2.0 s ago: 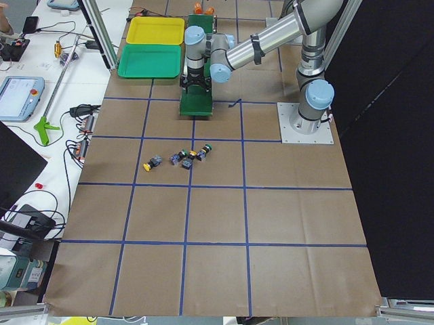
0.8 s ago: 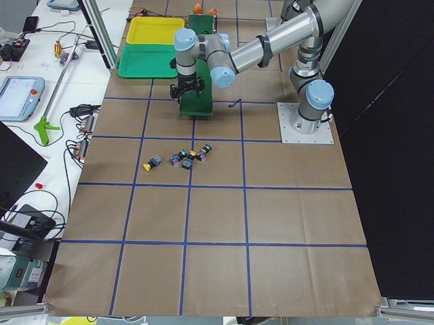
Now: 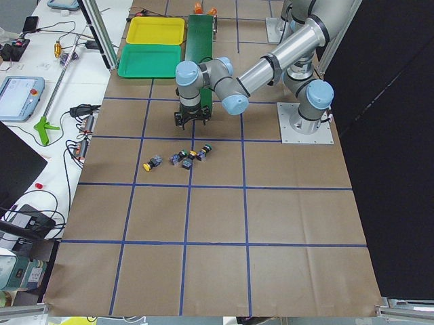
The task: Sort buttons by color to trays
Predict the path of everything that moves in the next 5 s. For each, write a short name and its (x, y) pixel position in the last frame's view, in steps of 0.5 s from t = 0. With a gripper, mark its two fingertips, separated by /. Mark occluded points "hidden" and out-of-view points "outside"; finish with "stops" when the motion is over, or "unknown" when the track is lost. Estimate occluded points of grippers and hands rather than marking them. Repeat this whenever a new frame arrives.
green push button: (204, 152) (204, 152) (204, 152) (204, 152) (203, 150) (201, 145) (199, 140) (198, 125) (198, 108) (197, 96) hidden
robot's left gripper: (185, 130)/(204, 126) (188, 135)/(207, 137) (192, 144)/(210, 148) (196, 148)/(213, 151) (198, 149)/(212, 152) (200, 151)/(207, 152) (197, 135)/(203, 135) (193, 105)/(199, 105) (196, 95)/(202, 94) (190, 96)/(205, 94) (185, 113)/(203, 113)

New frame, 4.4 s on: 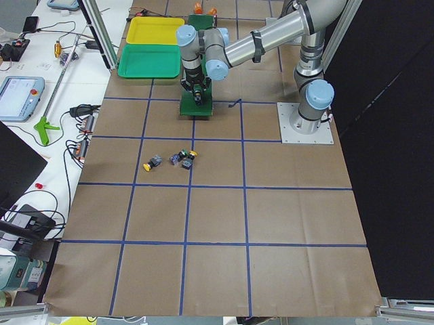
green push button: (197, 96) hidden hidden hidden hidden hidden (200, 56) (200, 50) (200, 44) (197, 42) (185, 50)
green push button: (178, 157) (178, 157) (178, 157) (178, 157) (178, 157) (178, 157) (178, 151) (181, 132) (187, 113) (193, 97) (194, 88)
robot's left gripper: (193, 96)/(204, 94) (185, 108)/(203, 107) (181, 126)/(200, 129) (171, 139)/(187, 147) (167, 151)/(182, 159) (168, 158)/(178, 163) (172, 156)/(177, 159) (178, 134)/(185, 135) (188, 109)/(195, 109) (191, 100)/(198, 100) (183, 103)/(200, 104)
robot's right gripper: (225, 1)/(209, 1) (225, 1)/(209, 1) (225, 1)/(209, 1) (224, 4)/(208, 4) (209, 27)/(193, 26) (203, 45)/(187, 44) (207, 48)/(191, 48) (210, 46)/(195, 47) (208, 46)/(198, 46) (203, 38)/(197, 39) (187, 31)/(182, 30)

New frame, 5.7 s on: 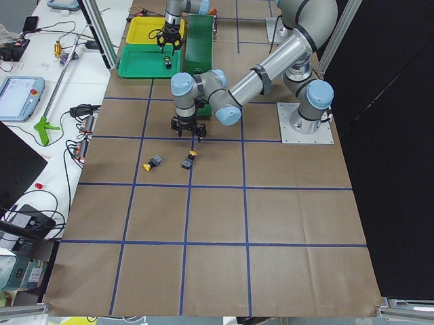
green push button: (197, 75) (197, 69) (197, 64) (197, 58) (198, 52) (198, 45) (198, 38) (197, 32) (182, 43) (166, 55) (150, 67)
small yellow push button: (189, 160) (189, 160) (189, 160) (189, 144) (190, 126) (193, 105) (196, 97) (199, 88) (199, 82) (200, 75) (201, 69)
robot's left gripper: (181, 135)/(199, 140) (177, 155)/(194, 162) (179, 160)/(192, 166) (183, 156)/(191, 159) (186, 127)/(195, 128) (192, 104)/(199, 104) (193, 102)/(203, 101) (180, 108)/(197, 109) (163, 132)/(179, 137) (153, 151)/(167, 158) (149, 156)/(161, 164)
robot's right gripper: (171, 56)/(165, 54) (180, 43)/(164, 40) (202, 30)/(186, 29) (205, 33)/(190, 32) (204, 42)/(188, 40) (207, 44)/(191, 44) (207, 42)/(194, 43) (202, 39)/(197, 39) (189, 31)/(183, 30) (166, 44)/(160, 43) (164, 53)/(151, 51)

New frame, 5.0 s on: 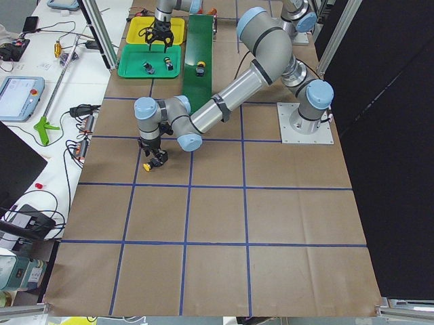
small yellow push button: (201, 68) (201, 63) (201, 58) hidden hidden hidden hidden hidden hidden (173, 32) (173, 32)
yellow mushroom-head button: (153, 162) (154, 159) (156, 155) (172, 135) (191, 112) (196, 103) (196, 97) (196, 90) (197, 83) (197, 76) (198, 70)
robot's left gripper: (149, 156)/(161, 165) (150, 159)/(159, 165) (156, 151)/(163, 155) (174, 126)/(182, 127) (189, 109)/(197, 109) (192, 101)/(200, 100) (188, 96)/(203, 95) (194, 80)/(211, 73) (207, 62)/(219, 51) (212, 57)/(216, 44) (214, 58)/(217, 45)
robot's right gripper: (165, 53)/(151, 50) (182, 33)/(166, 32) (209, 21)/(193, 22) (210, 26)/(194, 25) (205, 39)/(190, 38) (208, 40)/(194, 40) (205, 36)/(197, 37) (198, 25)/(192, 24) (179, 20)/(173, 19) (177, 27)/(170, 27) (179, 22)/(164, 20)

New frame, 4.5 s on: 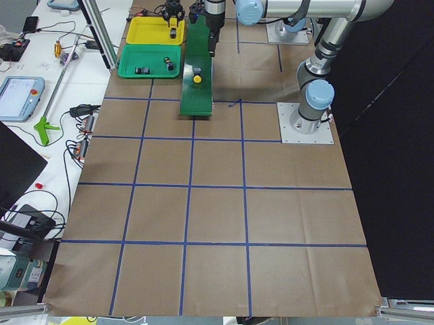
yellow mushroom-head button: (197, 75) (198, 70) (198, 64) (199, 58) (199, 51) (199, 45) (195, 36) (183, 20) (173, 18) (165, 26) (159, 32)
robot's right gripper: (177, 28)/(170, 27) (179, 21)/(164, 19) (193, 16)/(177, 15) (203, 26)/(187, 26) (207, 43)/(191, 42) (207, 46)/(192, 45) (202, 41)/(193, 40) (191, 28)/(184, 27) (169, 18)/(163, 17) (163, 28)/(156, 26) (174, 20)/(160, 18)

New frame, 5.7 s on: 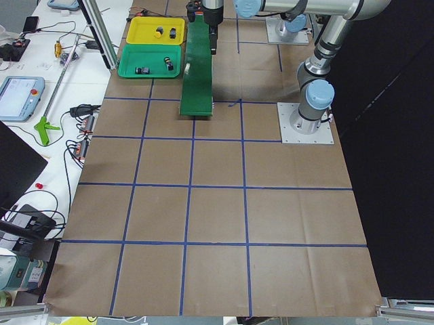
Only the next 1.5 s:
robot's right gripper: (202, 0)/outside outside outside outside

